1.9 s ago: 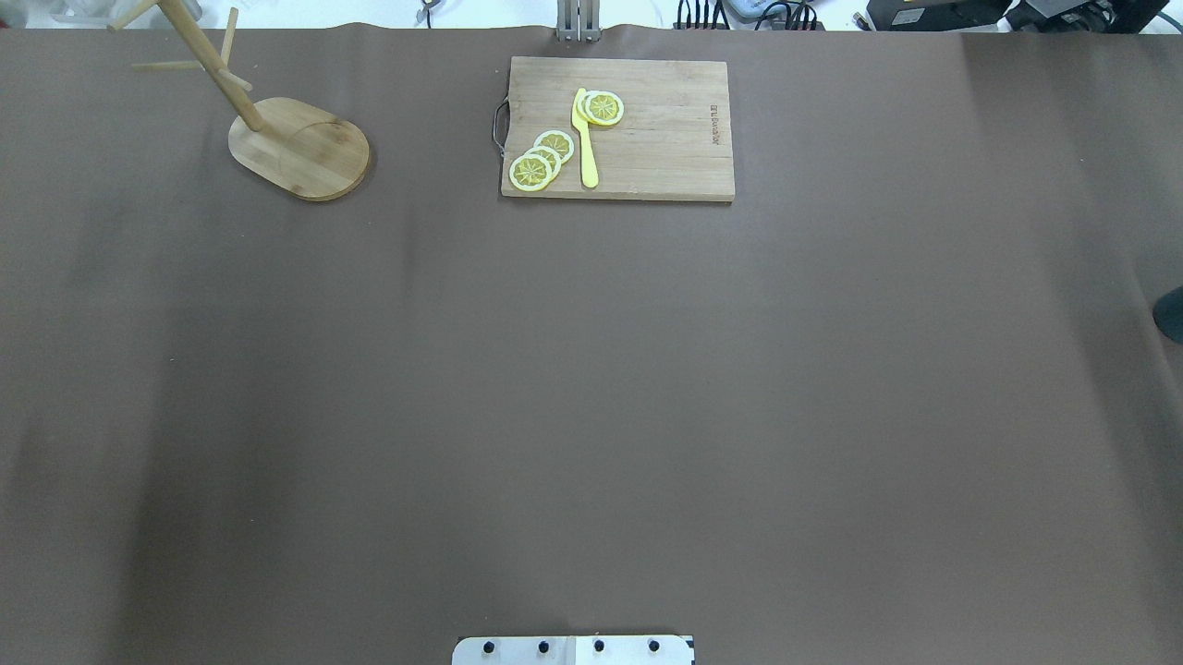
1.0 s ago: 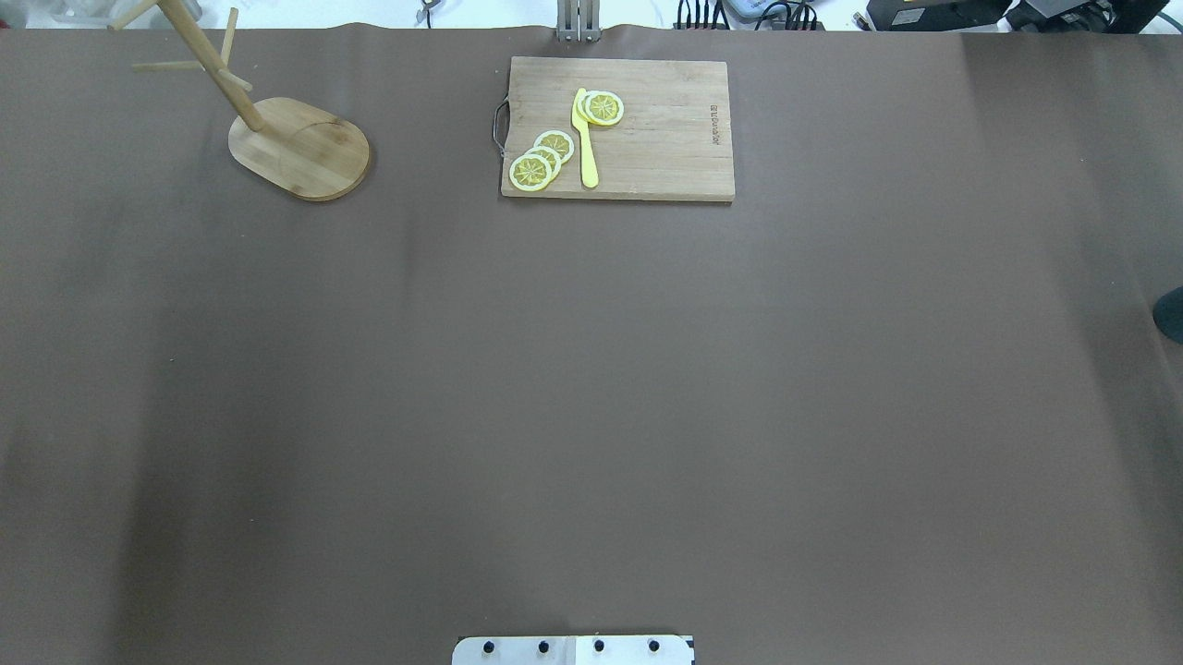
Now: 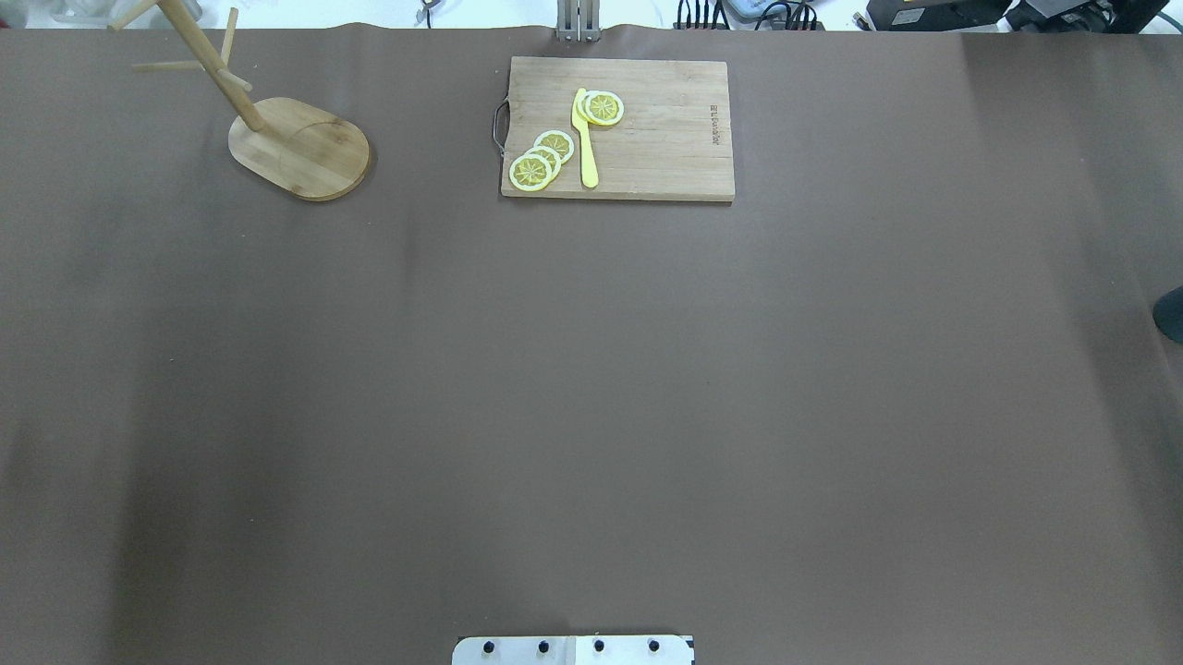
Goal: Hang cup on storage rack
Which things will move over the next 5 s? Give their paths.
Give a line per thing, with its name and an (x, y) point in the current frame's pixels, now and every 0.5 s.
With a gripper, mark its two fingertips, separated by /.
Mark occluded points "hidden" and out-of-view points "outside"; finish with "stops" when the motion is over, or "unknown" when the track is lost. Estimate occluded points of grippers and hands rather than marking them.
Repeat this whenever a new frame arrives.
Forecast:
blue mug with yellow interior: (1177, 312) (1177, 312) (1177, 312) (1177, 312) (1177, 312) (1177, 312) (1173, 300) (1120, 259) (976, 205) (759, 250) (635, 297)
robot's right gripper: outside outside outside outside outside outside outside outside (1012, 199)/(1014, 199) (793, 243)/(796, 243) (676, 289)/(678, 290)

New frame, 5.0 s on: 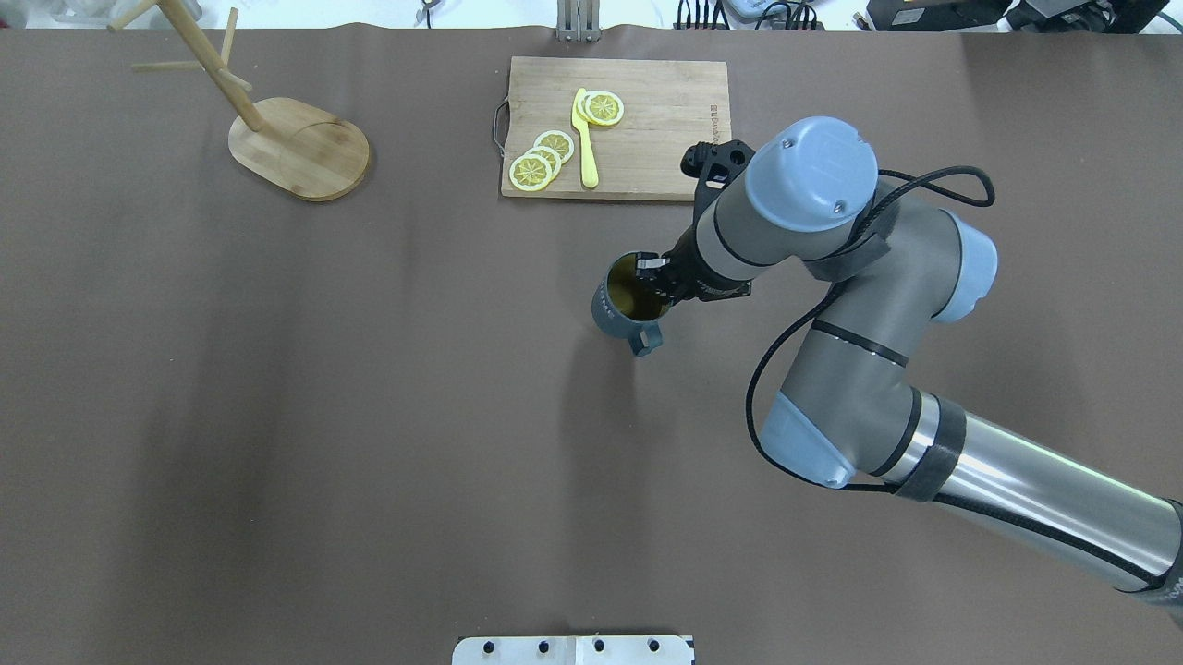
blue mug with yellow interior: (630, 299) (601, 330) (580, 352) stops
robot's left gripper: outside outside outside outside (14, 189)/(62, 186) (128, 117)/(178, 125) (307, 132)/(363, 152) (457, 246)/(522, 273) (492, 314)/(559, 341) (504, 346)/(569, 374) (516, 357)/(580, 385)
robot's right gripper: (673, 291)/(675, 292) (638, 329)/(640, 330) (622, 342)/(625, 342) (600, 328)/(651, 332) (675, 266)/(745, 276) (777, 229)/(848, 234) (849, 204)/(919, 204) (895, 185)/(965, 182) (906, 187)/(976, 185) (916, 194)/(986, 192) (920, 198)/(989, 196)

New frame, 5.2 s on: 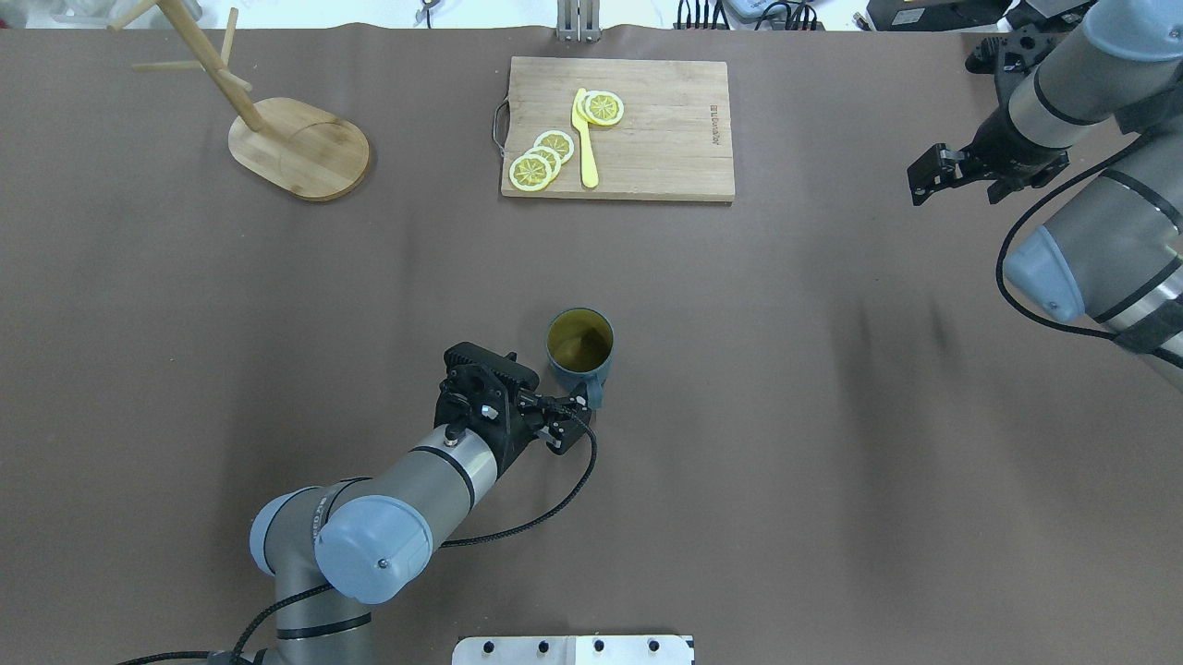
blue mug with yellow interior: (580, 351) (581, 351) (582, 353) (585, 353) (588, 351) (592, 349) (595, 346) (593, 340) (590, 338) (584, 330) (586, 327)
robot's left gripper: (517, 358)/(581, 386) (520, 362)/(582, 390) (529, 367)/(593, 395) (541, 367)/(606, 395) (558, 364)/(624, 393) (564, 367)/(629, 395) (566, 362)/(631, 390) (560, 347)/(625, 375) (551, 333)/(615, 359) (549, 325)/(610, 348) (555, 323)/(609, 345)

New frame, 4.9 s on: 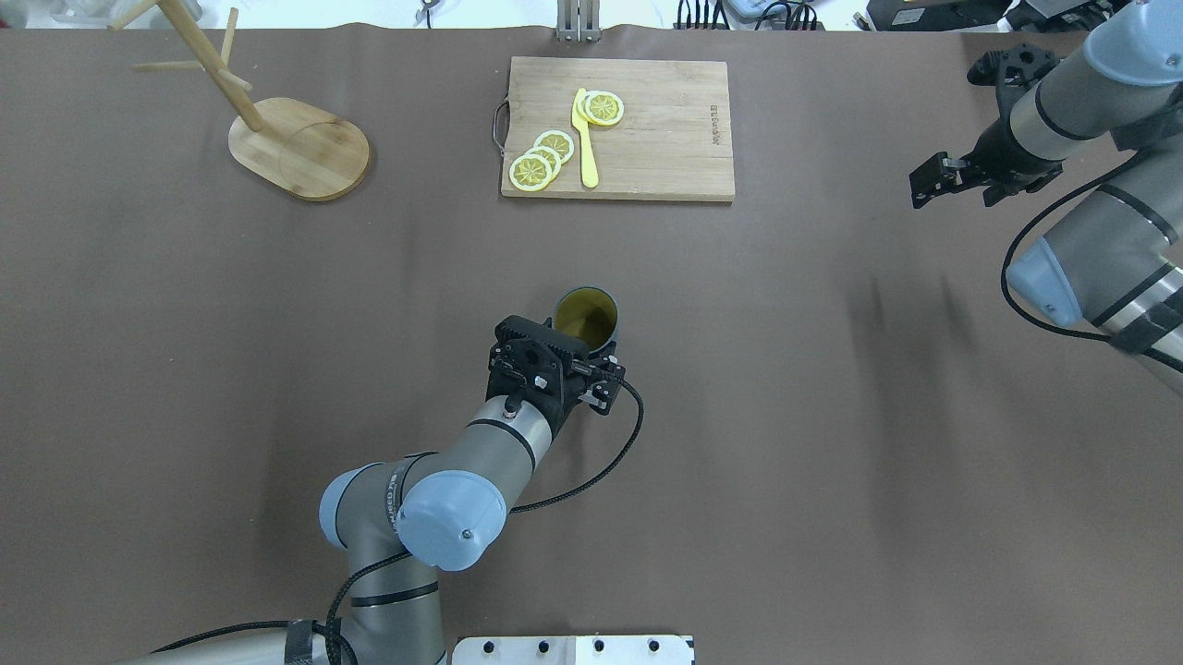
blue mug with yellow interior: (586, 327) (588, 327) (595, 296) (554, 206) (486, 159) (418, 119) (371, 80) (321, 24) (284, 4) (265, 0) (256, 0)
robot's left gripper: (555, 323)/(609, 345) (556, 323)/(610, 344) (561, 287)/(616, 308) (521, 196)/(574, 205) (416, 146)/(458, 134) (380, 134)/(406, 98) (339, 103)/(348, 53) (298, 50)/outside (270, 30)/outside (255, 22)/outside (252, 15)/outside

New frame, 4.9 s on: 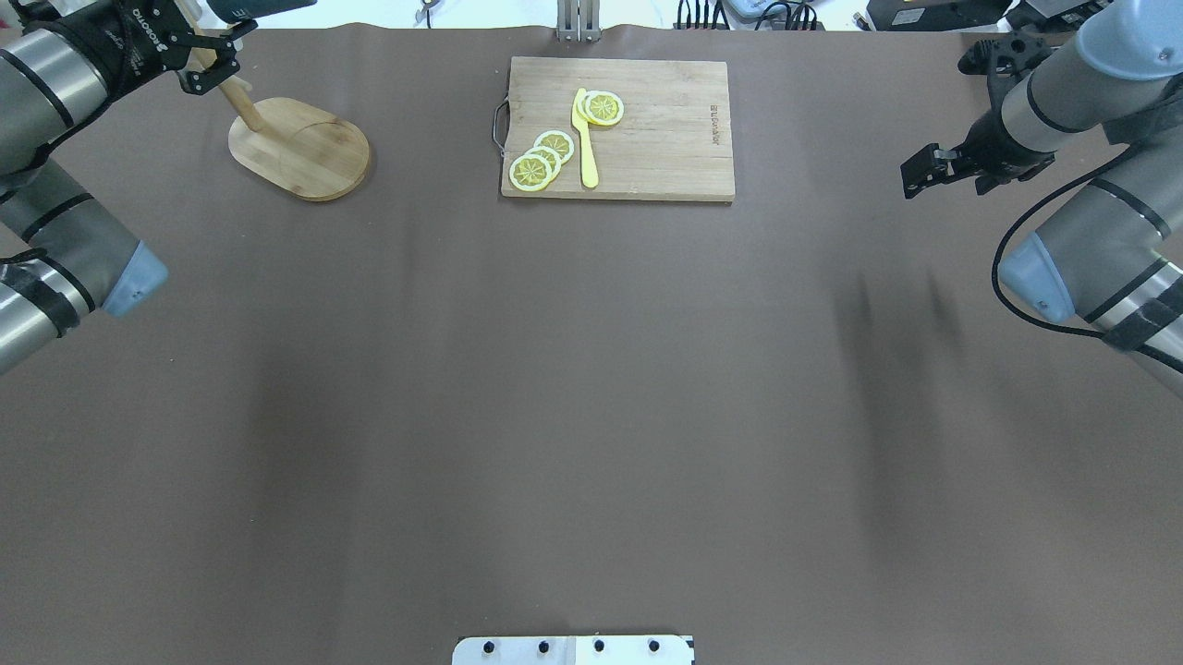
blue mug with yellow interior: (259, 0) (249, 0) hidden hidden hidden hidden (242, 0) (235, 1) (229, 2) (221, 5) (232, 6)
robot's left gripper: (252, 18)/outside (260, 4)/outside (262, 4)/outside (260, 0)/outside (258, 1)/outside (252, 5)/outside (234, 21)/outside (228, 28)/outside (225, 32)/outside (217, 38)/outside (220, 41)/outside

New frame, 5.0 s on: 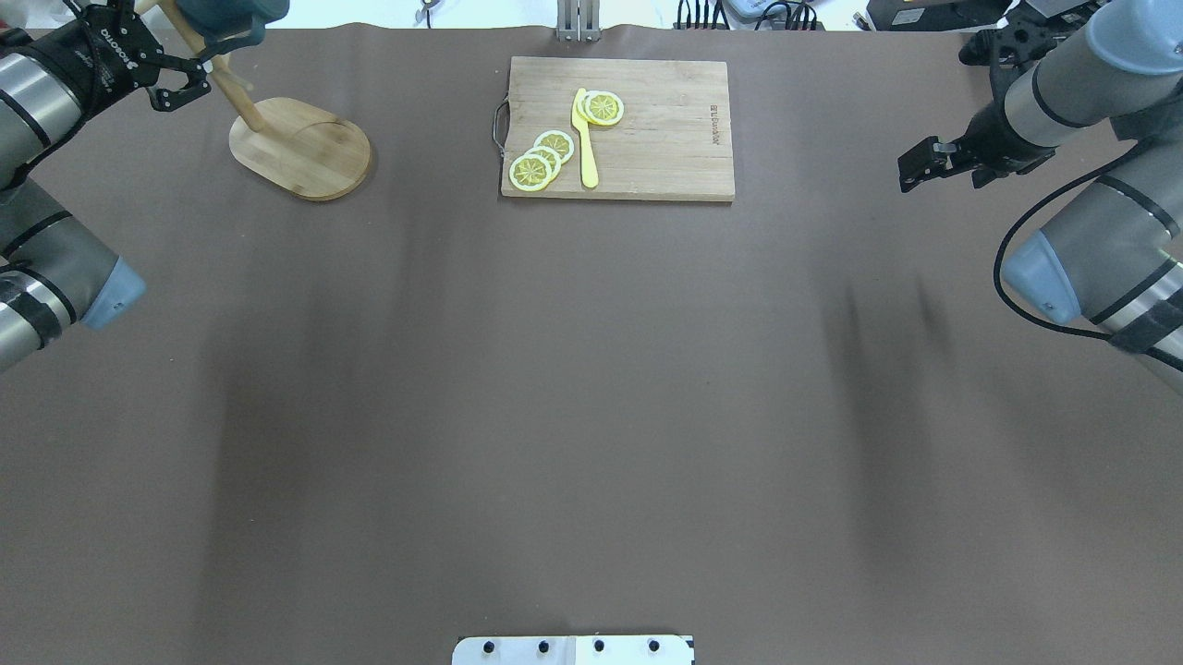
robot's left gripper: (220, 40)/outside (210, 40)/outside (170, 79)/outside (114, 108)/(114, 69) (13, 69)/(57, 65) outside/(9, 70) outside outside outside outside outside
robot's right gripper: (908, 185)/(974, 181) (911, 181)/(977, 177) (944, 152)/(1012, 148) (1003, 126)/(1075, 118) (1074, 114)/(1150, 103) (1151, 121)/outside outside outside outside outside outside

